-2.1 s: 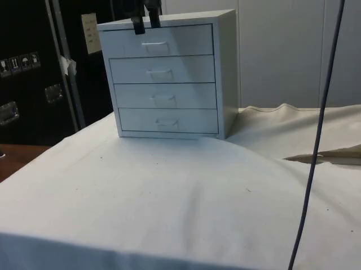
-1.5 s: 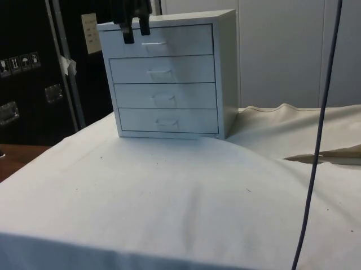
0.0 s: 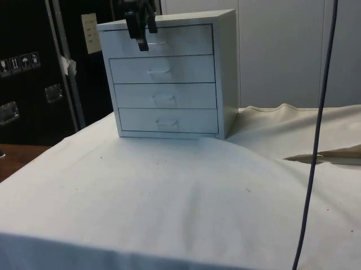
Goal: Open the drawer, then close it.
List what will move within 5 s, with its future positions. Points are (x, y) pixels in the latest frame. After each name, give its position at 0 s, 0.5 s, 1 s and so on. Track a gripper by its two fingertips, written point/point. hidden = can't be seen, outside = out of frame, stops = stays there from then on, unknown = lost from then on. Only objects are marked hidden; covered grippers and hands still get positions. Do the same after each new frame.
white metal drawer with handle: (158, 42) (158, 42) (158, 42) (157, 42) (156, 42) (154, 43) (151, 44) (148, 46) (145, 48) (144, 50) (146, 53)
black two-finger robot gripper: (144, 50)/(153, 32) (146, 54)/(154, 39) (148, 58)/(154, 46) (148, 58)/(152, 49) (147, 55)/(150, 48) (146, 52)/(147, 49) (141, 56)/(142, 52) (137, 60)/(138, 56) (133, 64)/(133, 59) (130, 69)/(132, 58) (125, 78)/(131, 54)

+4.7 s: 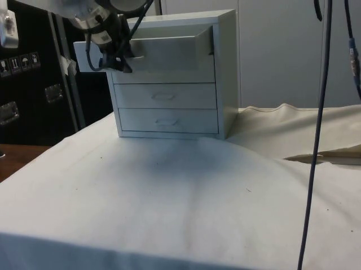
white metal drawer with handle: (144, 50) (147, 55) (148, 57) (148, 57) (148, 57) (148, 57) (148, 57) (148, 56) (147, 49) (149, 46) (152, 44)
black two-finger robot gripper: (129, 71)/(133, 56) (122, 82)/(130, 52) (117, 89)/(127, 53) (116, 90)/(126, 58) (121, 84)/(127, 65) (127, 75)/(129, 71) (130, 69)/(131, 65) (130, 64)/(131, 60) (131, 53)/(132, 49) (133, 44)/(134, 41) (138, 41)/(140, 38)

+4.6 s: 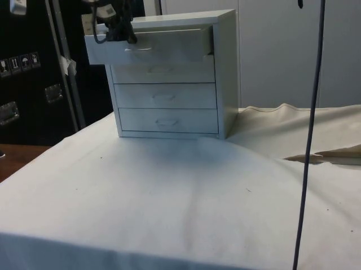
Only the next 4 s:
white metal drawer with handle: (149, 46) (153, 44) (157, 42) (158, 42) stops
black two-finger robot gripper: (133, 43)/(135, 39) (139, 41)/(141, 37) (145, 39)/(147, 35) (145, 37)/(147, 33) (141, 35)/(143, 32) (137, 34)/(139, 30) (132, 37)/(134, 33) (128, 42)/(132, 37) (122, 46)/(133, 30)

